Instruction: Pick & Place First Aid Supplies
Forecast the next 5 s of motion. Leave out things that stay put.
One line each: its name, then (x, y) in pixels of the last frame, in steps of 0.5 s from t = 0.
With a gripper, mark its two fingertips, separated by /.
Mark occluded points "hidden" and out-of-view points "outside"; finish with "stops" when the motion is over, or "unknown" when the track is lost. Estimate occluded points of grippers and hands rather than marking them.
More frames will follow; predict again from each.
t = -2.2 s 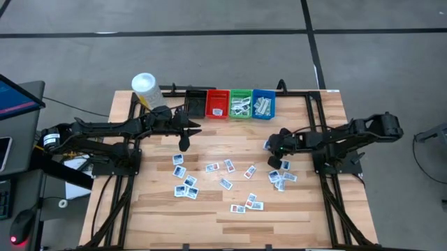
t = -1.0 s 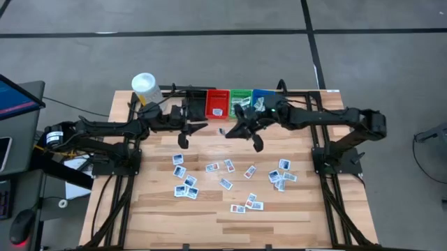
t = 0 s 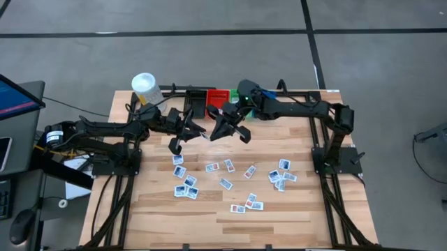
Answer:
blue and white square packet: (205, 136) (205, 133) (205, 131) (204, 129) (203, 127) (202, 119) (206, 105) (213, 98) (215, 106) (214, 111) (214, 112)
robot's left gripper: (206, 131)/(205, 133) (206, 128)/(204, 133) (205, 126)/(203, 132) (205, 128)/(204, 130) (204, 128)/(204, 128) (204, 120)/(204, 121) (207, 103)/(207, 104) (217, 97)/(217, 98) (214, 94)/(216, 96) (216, 97)/(219, 100) (210, 104)/(211, 108)
robot's right gripper: (211, 140)/(211, 140) (212, 136)/(212, 136) (210, 134)/(210, 134) (208, 129)/(208, 129) (207, 131)/(206, 129) (213, 128)/(208, 124) (228, 116)/(226, 112) (258, 125)/(257, 121) (268, 131)/(269, 128) (278, 141)/(279, 138) (278, 149)/(279, 145)

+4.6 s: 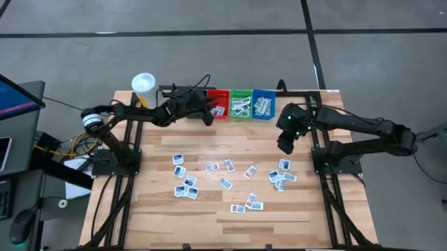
blue and white square packet: (284, 165) (284, 165) hidden hidden hidden (257, 147) (241, 137) (233, 139) (223, 142) (220, 137) (219, 133)
robot's left gripper: (217, 99)/(219, 102) (207, 106)/(209, 109) (203, 112)/(205, 115) (205, 115)/(206, 118) (205, 115)/(207, 118) (208, 112)/(209, 115) (210, 124)/(208, 128) (217, 121)/(215, 126) (219, 130)/(216, 134) stops
robot's right gripper: (277, 141)/(279, 138) (278, 152)/(279, 148) (283, 167)/(284, 163) (283, 171)/(283, 167) (279, 166)/(279, 166) (252, 147)/(252, 147) (235, 138)/(235, 138) (231, 143)/(231, 143) (221, 144)/(221, 144) (221, 135)/(221, 135) (220, 132)/(220, 132)

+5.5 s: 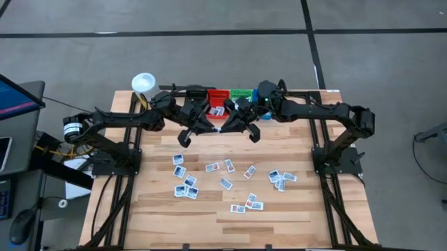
blue and white square packet: (217, 130) (213, 116) (214, 104) (215, 97) (217, 99) (219, 107) stops
robot's left gripper: (217, 129)/(217, 129) (214, 119)/(214, 119) (211, 96)/(211, 97) (218, 102)/(218, 102) (213, 93)/(214, 95) (215, 99)/(217, 101) (212, 106)/(213, 109) (207, 107)/(208, 110) stops
robot's right gripper: (220, 132)/(220, 132) (220, 130)/(218, 127) (224, 126)/(223, 122) (241, 131)/(242, 127) (250, 137)/(252, 134) (255, 141)/(256, 137) (276, 159)/(277, 155) (272, 169)/(274, 166) (275, 173)/(276, 168) (275, 173)/(277, 169) (273, 168)/(273, 167)

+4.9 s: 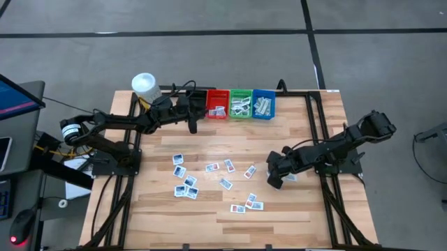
blue and white square packet: (272, 174) (261, 164) (248, 146) (235, 119) (229, 112) (227, 112) (225, 114) (224, 115) (223, 113) (218, 105) (213, 100)
robot's left gripper: (207, 108)/(209, 111) (209, 111)/(210, 114) (211, 114)/(212, 117) (214, 118)/(214, 123) (216, 113)/(216, 118) (218, 113)/(218, 117) (227, 116)/(227, 120) (227, 116)/(227, 118) (227, 116)/(227, 116) (219, 104)/(219, 104) (215, 103)/(215, 104)
robot's right gripper: (274, 168)/(274, 168) (263, 159)/(263, 159) (249, 142)/(249, 142) (238, 113)/(238, 113) (231, 108)/(231, 108) (229, 108)/(229, 108) (228, 111)/(228, 111) (227, 113)/(227, 113) (227, 115)/(229, 111) (232, 119)/(235, 113) (234, 121)/(237, 116)

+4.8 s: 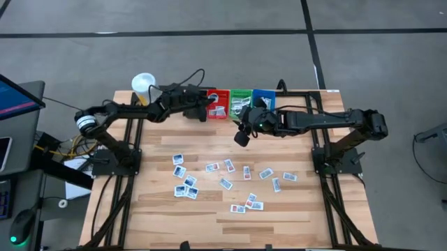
blue and white square packet: (213, 98) (214, 103) (214, 108) stops
robot's left gripper: (215, 99)/(215, 100) (216, 106)/(216, 106) (216, 103)/(217, 104) (214, 101)/(217, 104) (199, 114)/(200, 118) (186, 137)/(187, 141) (181, 154)/(183, 157) (181, 151)/(183, 154) (181, 151)/(183, 154) (178, 156)/(180, 159) (172, 155)/(175, 158)

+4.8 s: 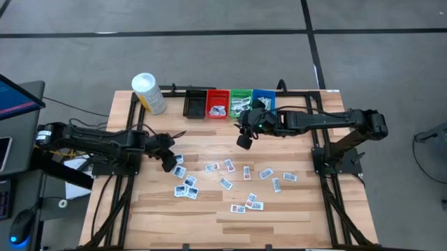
blue and white square packet: (178, 159) (178, 159) (178, 159) (181, 160) (181, 160) (184, 158) (188, 155) (193, 152) (198, 143) (204, 127) (207, 116)
robot's left gripper: (174, 155)/(176, 158) (171, 157)/(173, 160) (172, 156)/(174, 159) (174, 155)/(176, 158) (177, 155)/(180, 158) (178, 155)/(179, 157) (184, 155)/(184, 155) (190, 151)/(190, 151) (197, 142)/(197, 142) (204, 121)/(204, 121) (205, 110)/(205, 110)
robot's right gripper: (235, 124)/(237, 119) (235, 124)/(237, 119) (235, 124)/(237, 119) (235, 124)/(237, 119) (235, 124)/(237, 119) (235, 124)/(237, 119) (235, 124)/(237, 119) (234, 125)/(237, 120) (234, 131)/(236, 125) (237, 133)/(240, 129) (238, 134)/(241, 130)

